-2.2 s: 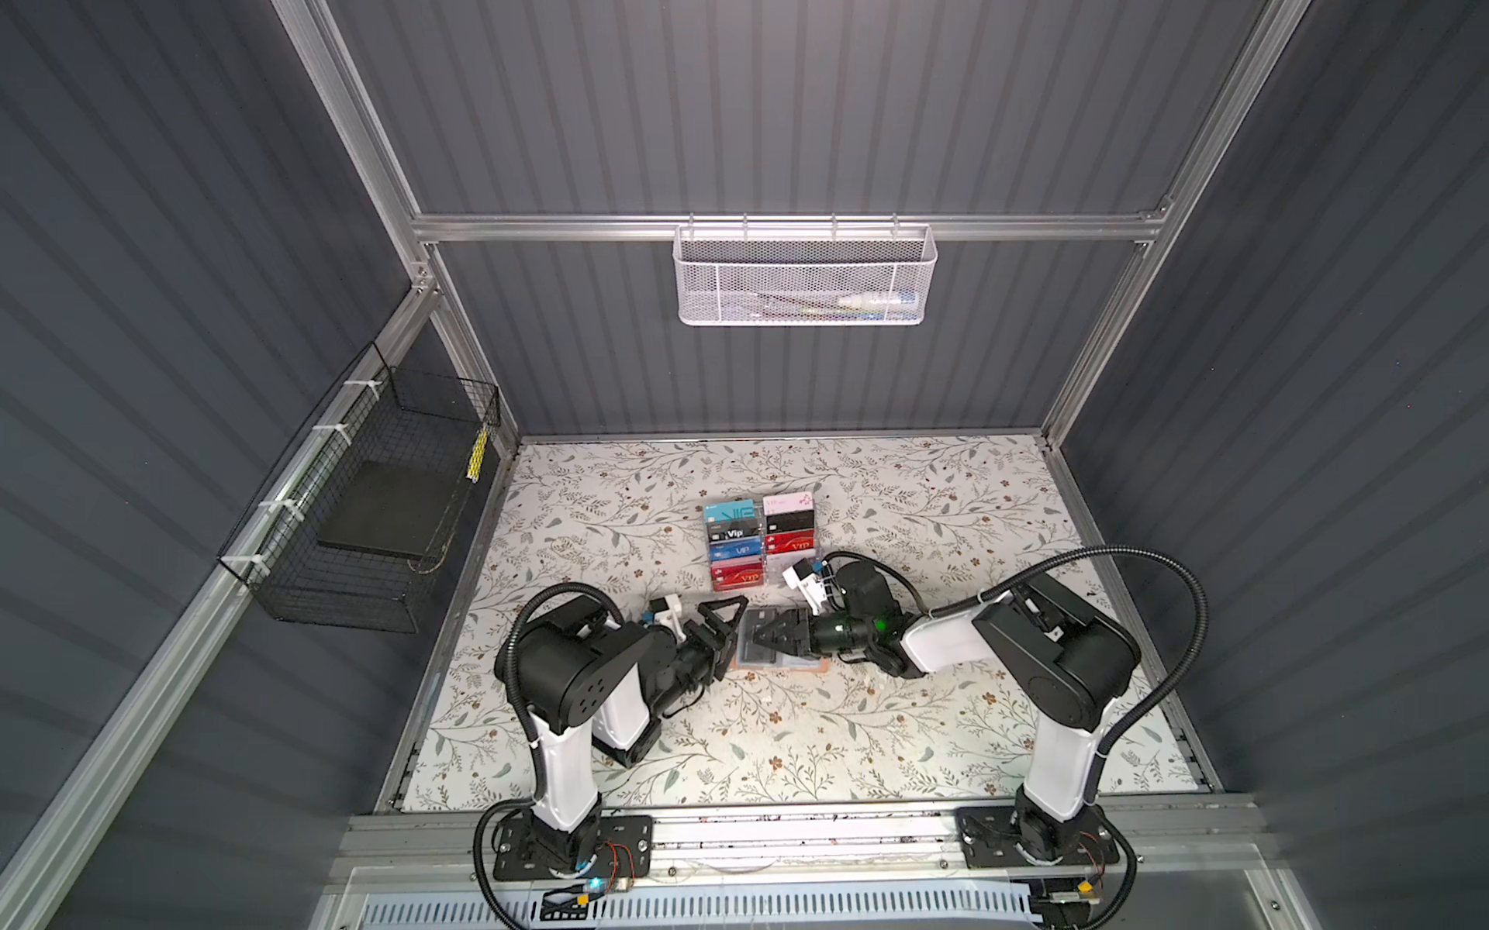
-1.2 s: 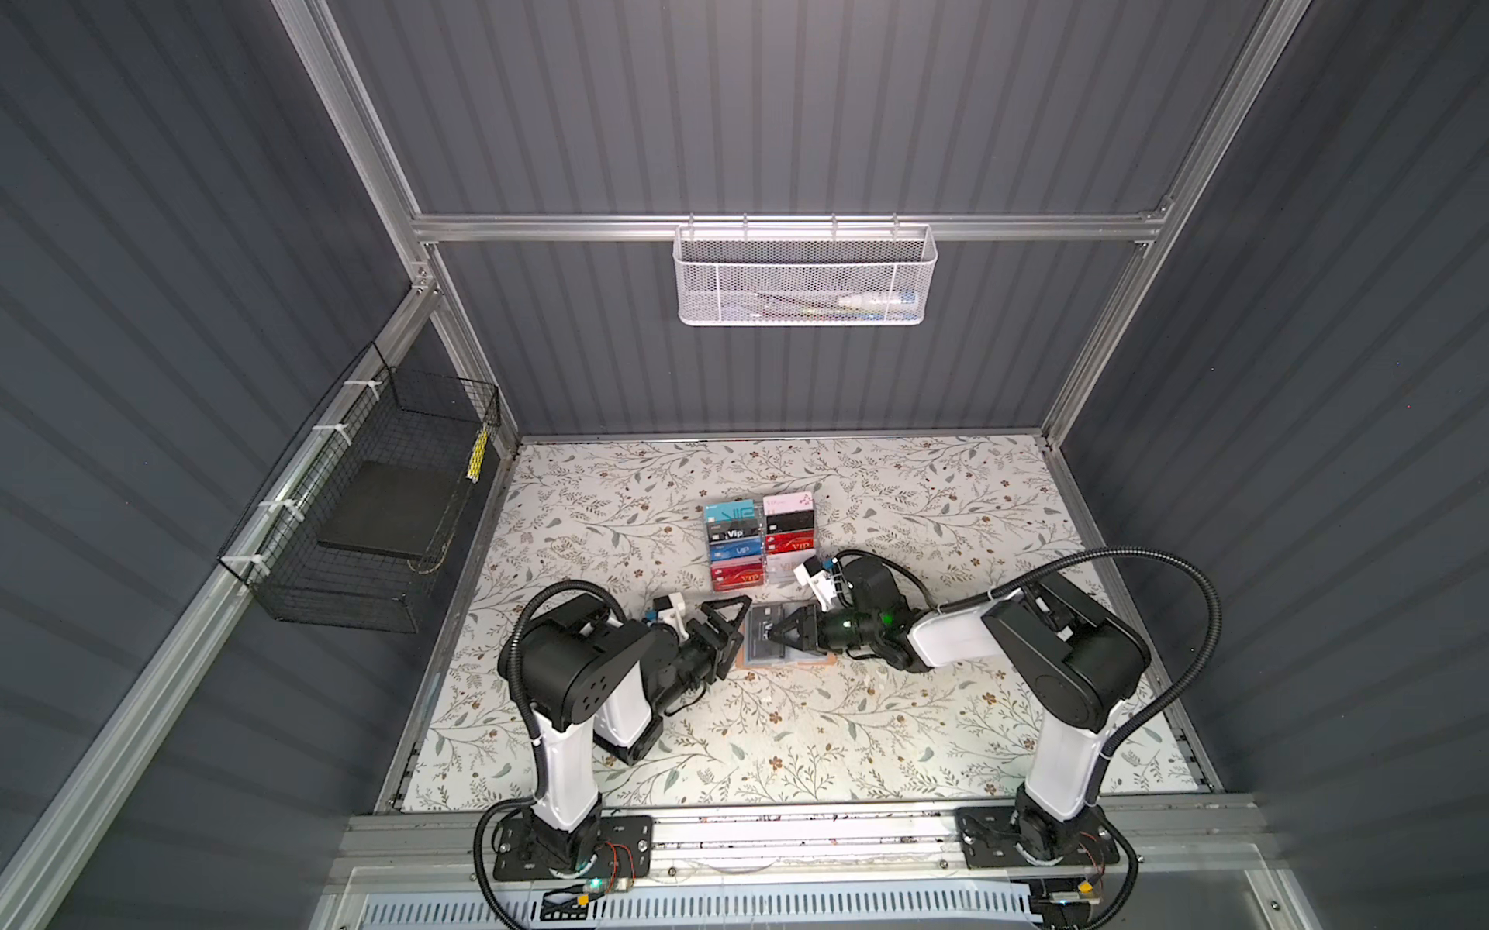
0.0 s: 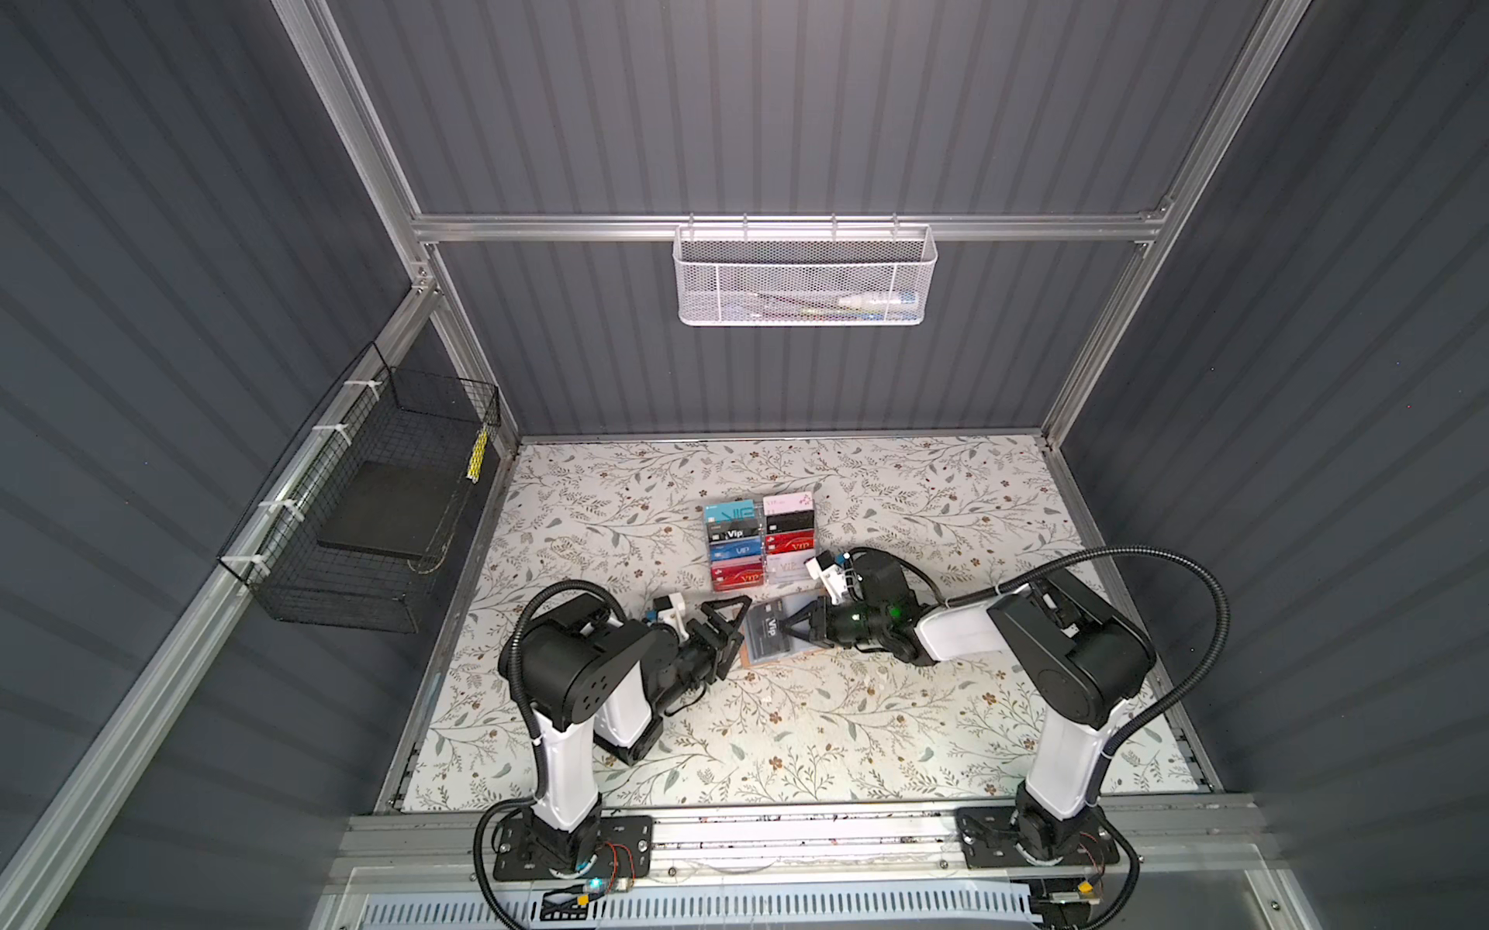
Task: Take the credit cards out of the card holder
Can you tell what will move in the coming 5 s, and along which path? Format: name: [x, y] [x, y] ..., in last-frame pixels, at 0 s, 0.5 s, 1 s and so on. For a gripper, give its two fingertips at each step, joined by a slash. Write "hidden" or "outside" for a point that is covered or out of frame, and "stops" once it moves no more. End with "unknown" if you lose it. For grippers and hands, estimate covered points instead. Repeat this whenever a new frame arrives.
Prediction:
black credit card: [775, 623] [781, 620] [791, 613] [800, 599] [797, 561] [794, 522] [771, 508] [749, 516] [741, 523] stops
robot's left gripper: [739, 642]/[748, 607] [739, 642]/[748, 607] [739, 642]/[748, 607] [745, 640]/[754, 606] [751, 635]/[765, 603] [715, 609]/[755, 585] [681, 602]/[730, 583] [663, 598]/[714, 579] stops
robot's right gripper: [781, 628]/[782, 628] [790, 622]/[791, 622] [798, 616]/[800, 616] [813, 604]/[814, 604] [827, 571]/[829, 570] [824, 514]/[826, 513] [780, 517]/[781, 515] [757, 520]/[757, 518] [747, 526]/[746, 524] stops

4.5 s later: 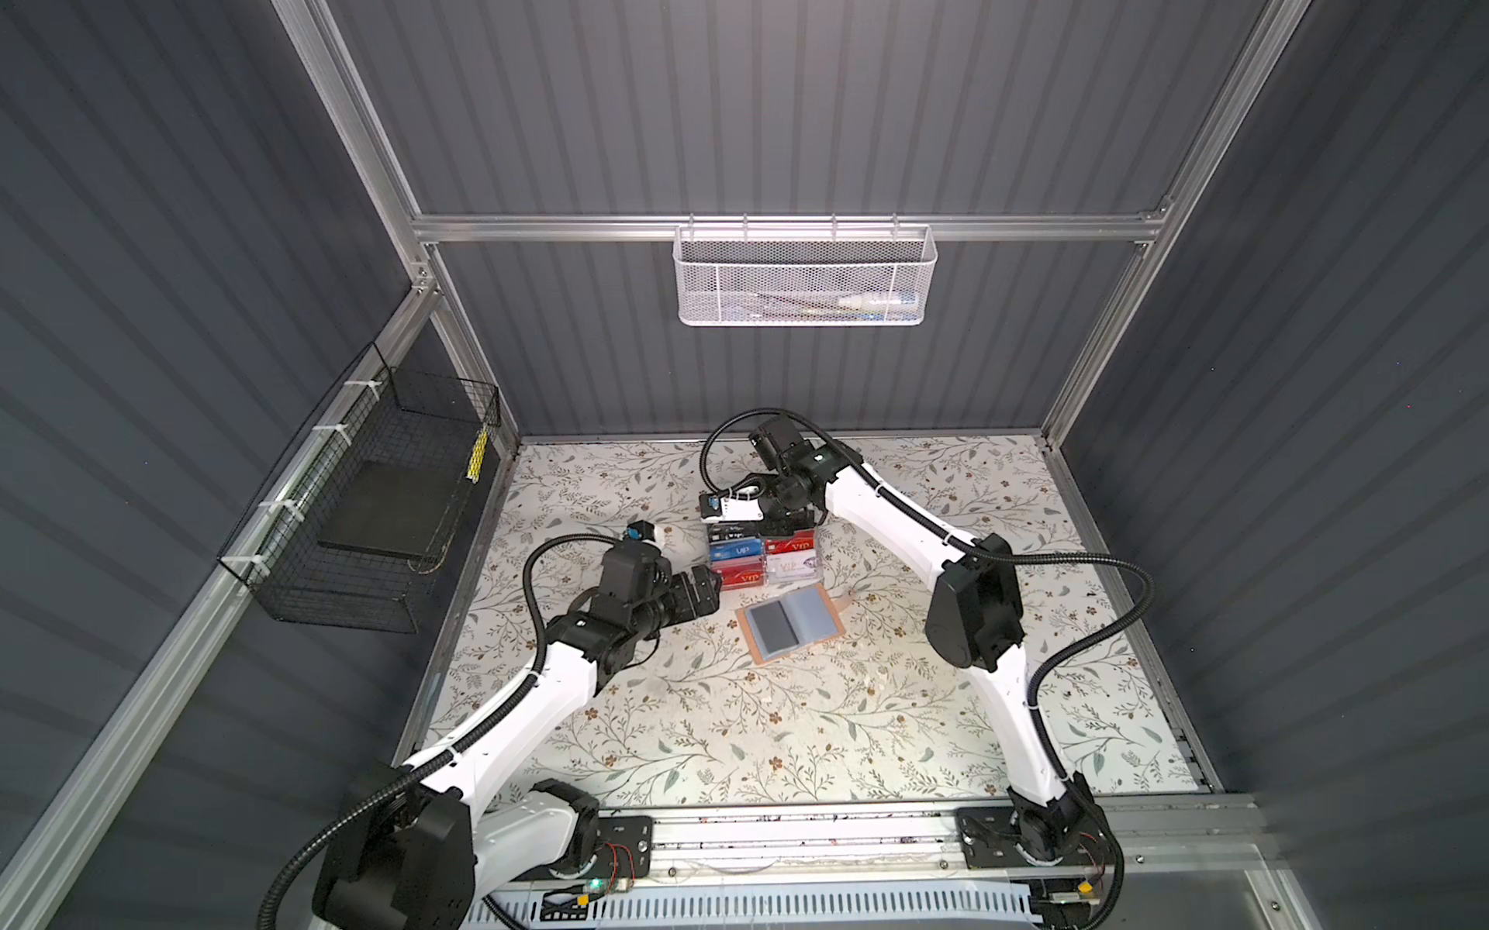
robot's right gripper: [740, 526]/[740, 523] [741, 525]/[741, 523] [740, 531]/[740, 528] [741, 532]/[739, 524] [737, 530]/[736, 522] [733, 529]/[732, 524] [730, 530]/[728, 522] [730, 529]/[729, 518] [732, 528]/[730, 516] [735, 512]/[734, 492] [748, 509]/[767, 448]

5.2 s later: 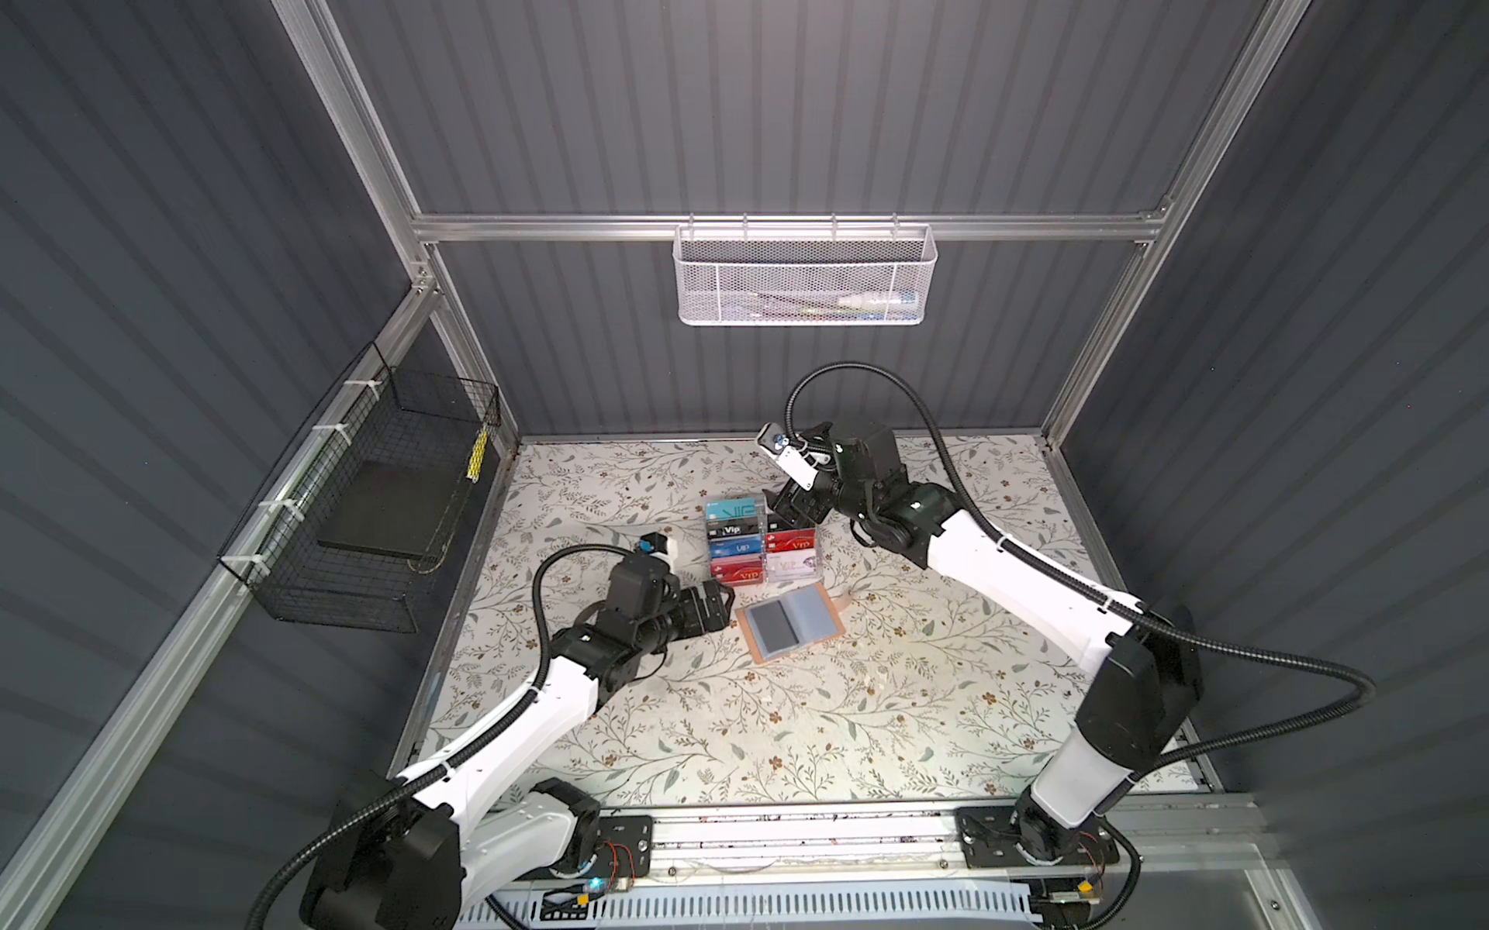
robot's left gripper: [682, 605]/[733, 595] [716, 632]/[770, 631] [730, 634]/[781, 632] [733, 633]/[779, 625] [723, 642]/[762, 626] [715, 634]/[753, 617] [713, 639]/[750, 620] [730, 633]/[768, 616] [737, 630]/[773, 615] stops
robot's right gripper: [765, 490]/[802, 437] [812, 529]/[864, 501] [824, 569]/[871, 563] [800, 588]/[837, 591] [783, 610]/[818, 617] [759, 619]/[790, 630] [759, 611]/[787, 622] [775, 602]/[805, 616] stops

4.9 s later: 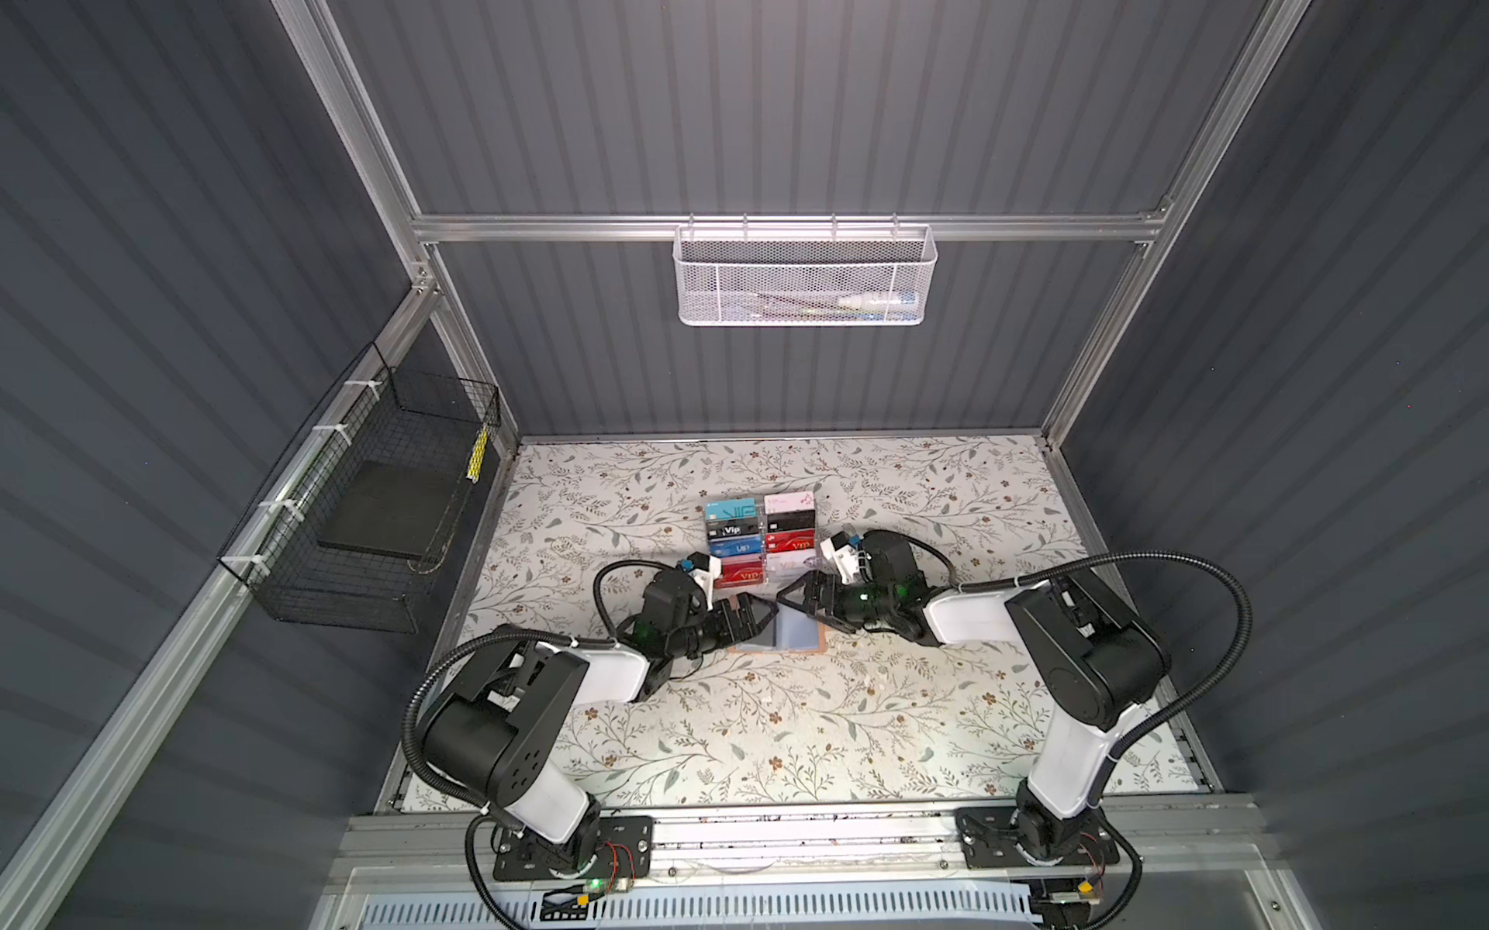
robot's left gripper: [742, 622]/[777, 609] [742, 623]/[777, 609] [738, 624]/[776, 611] [745, 629]/[782, 616] [746, 628]/[782, 615] [751, 630]/[787, 618] [753, 630]/[790, 617] [758, 623]/[793, 611] [766, 629]/[800, 618] stops

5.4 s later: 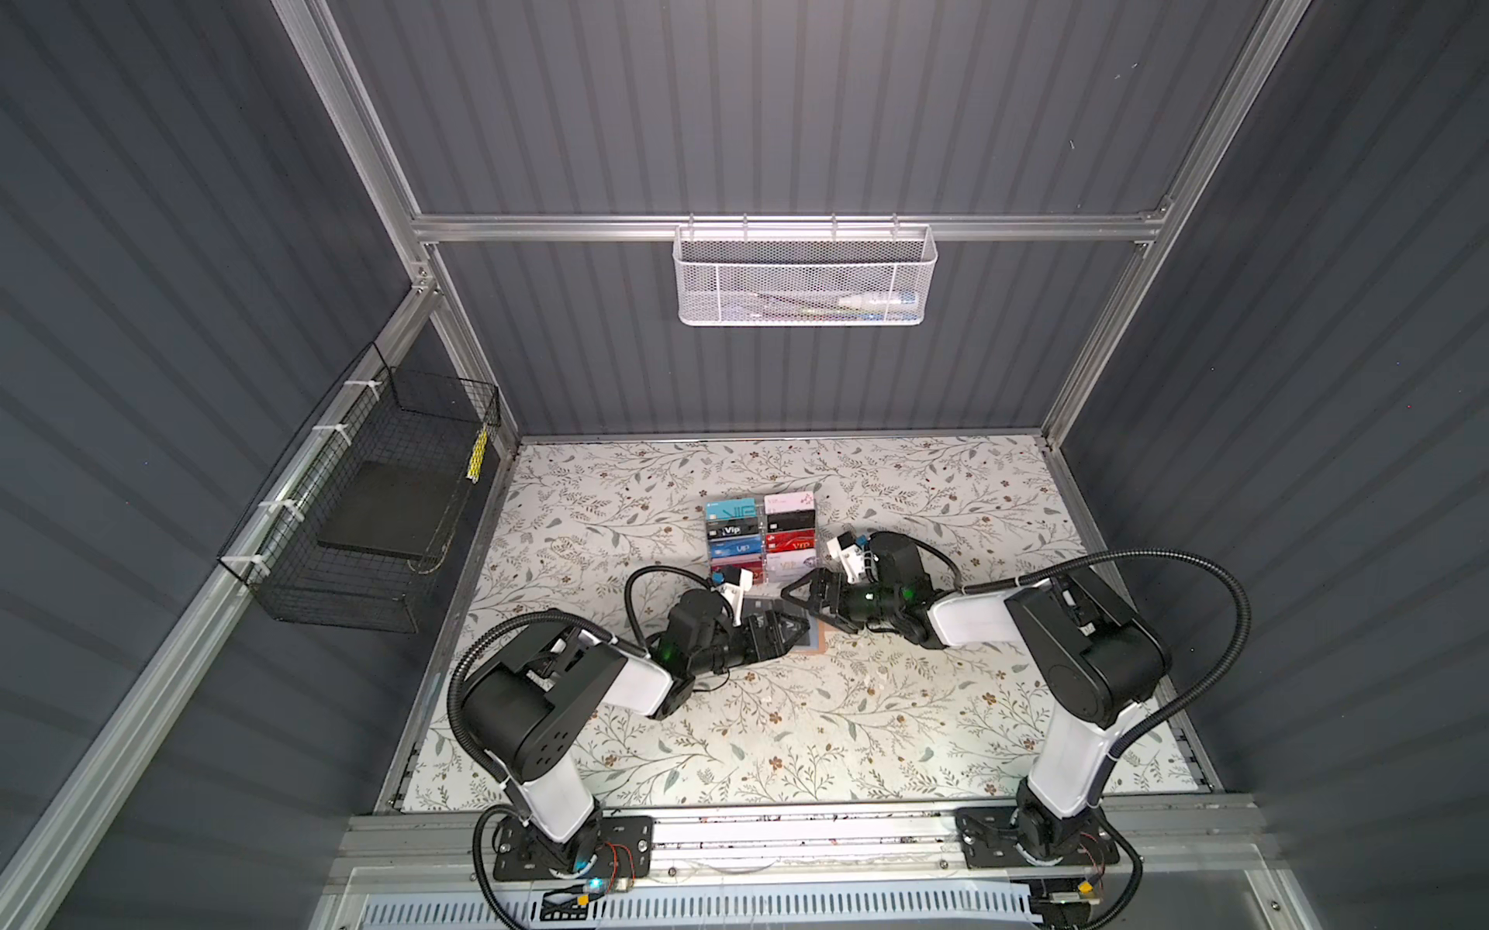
black credit card: [786, 628] [786, 628] [787, 627] [790, 625] [791, 624] [787, 622] [779, 621] [770, 607] [758, 572] [726, 541] [734, 540]
robot's left gripper: [776, 635]/[808, 626] [780, 635]/[810, 629] [783, 634]/[804, 629] [787, 634]/[797, 632] [787, 634]/[791, 634] [788, 634]/[789, 634] [779, 633]/[780, 633] [770, 630]/[771, 630] [750, 597]/[751, 597] [721, 517]/[722, 518] [714, 526]/[714, 528]
robot's right gripper: [783, 594]/[810, 611] [782, 593]/[809, 611] [782, 593]/[808, 611] [781, 593]/[808, 611] [781, 592]/[808, 610] [781, 593]/[808, 610] [782, 592]/[808, 610] [786, 593]/[812, 611] [793, 585]/[821, 599] [800, 574]/[836, 578] [792, 542]/[836, 537]

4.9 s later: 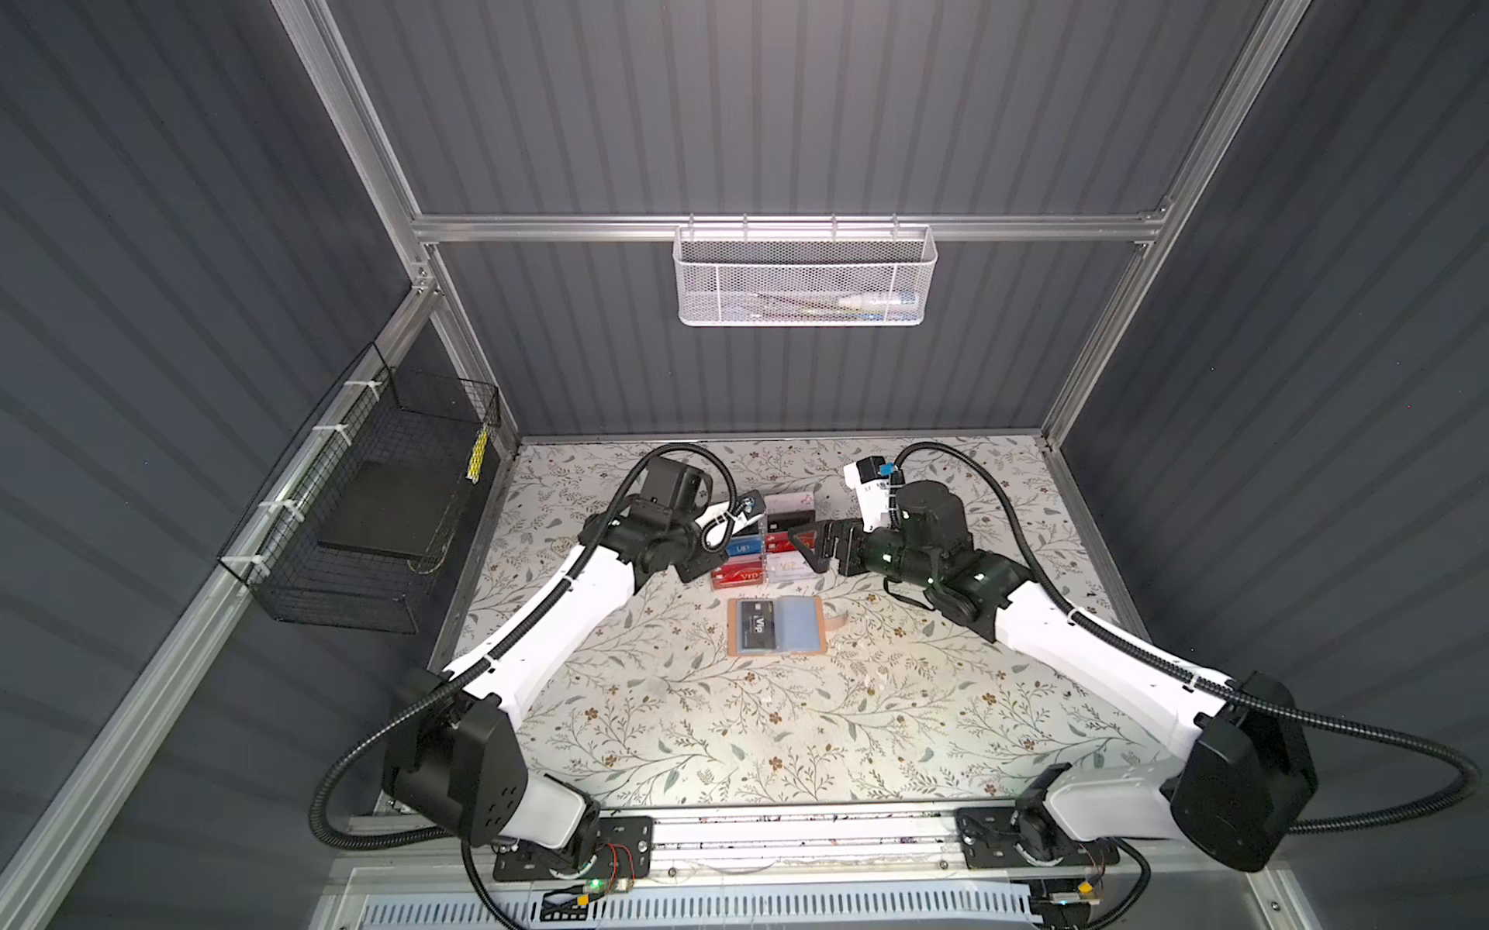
robot's left gripper: [713, 536]/[714, 537] [713, 516]/[713, 517] [717, 532]/[718, 533] [718, 525]/[718, 526] [717, 525]/[717, 527] [717, 523]/[717, 525] [717, 524]/[717, 525] [718, 525]/[718, 528] [717, 520]/[718, 527] [703, 459]/[714, 479] [675, 458]/[722, 496]
robot's right gripper: [791, 532]/[834, 527] [798, 558]/[844, 551] [791, 561]/[839, 547] stops

